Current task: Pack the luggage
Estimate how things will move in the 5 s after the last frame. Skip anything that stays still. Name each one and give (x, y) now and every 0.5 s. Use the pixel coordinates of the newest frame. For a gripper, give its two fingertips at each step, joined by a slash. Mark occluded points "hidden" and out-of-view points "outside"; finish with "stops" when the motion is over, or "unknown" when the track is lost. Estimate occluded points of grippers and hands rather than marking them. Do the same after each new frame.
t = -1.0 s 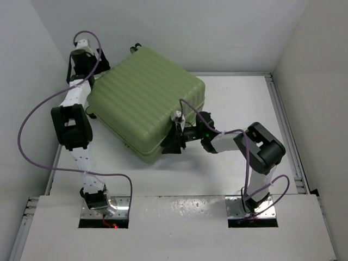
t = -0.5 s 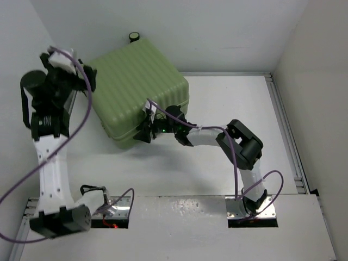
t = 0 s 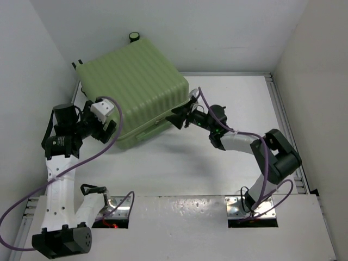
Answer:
robot's left gripper: (102, 116)/(116, 128) (105, 116)/(120, 128) (103, 116)/(119, 126) (102, 117)/(119, 126) (106, 118)/(121, 127) (134, 128)/(143, 142) (156, 132)/(166, 144) (162, 127)/(172, 138) (167, 125)/(171, 128) (164, 130)/(165, 131) (148, 141)/(149, 142)
robot's right gripper: (167, 117)/(171, 111) (159, 129)/(166, 122) (152, 124)/(162, 118) (158, 121)/(159, 121) (164, 120)/(164, 120) (172, 114)/(172, 114) (173, 116)/(173, 116) (173, 115)/(173, 115) (175, 114)/(175, 114) (177, 114)/(177, 114) (178, 120)/(178, 120)

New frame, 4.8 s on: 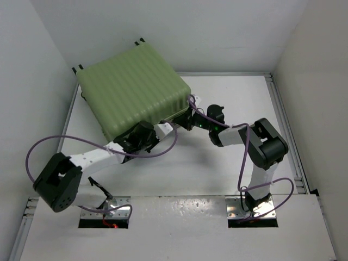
green hard-shell suitcase: (132, 94) (127, 96) (126, 96) (126, 96) (126, 96) (126, 96) (125, 96) (123, 95) (122, 95) stops
robot's left gripper: (153, 139)/(154, 140) (142, 142)/(143, 143) (137, 142)/(138, 143) (137, 142)/(138, 143) (137, 142)/(138, 142) (137, 142)/(138, 142) (136, 141)/(137, 142) stops
robot's right gripper: (176, 118)/(176, 118) (189, 116)/(189, 116) (202, 104)/(202, 104) (198, 107)/(202, 103) (185, 124)/(189, 117) (181, 121)/(185, 112) (180, 115)/(181, 113) (178, 117)/(178, 117) (179, 113)/(179, 113) (180, 111)/(180, 111) (180, 105)/(180, 105)

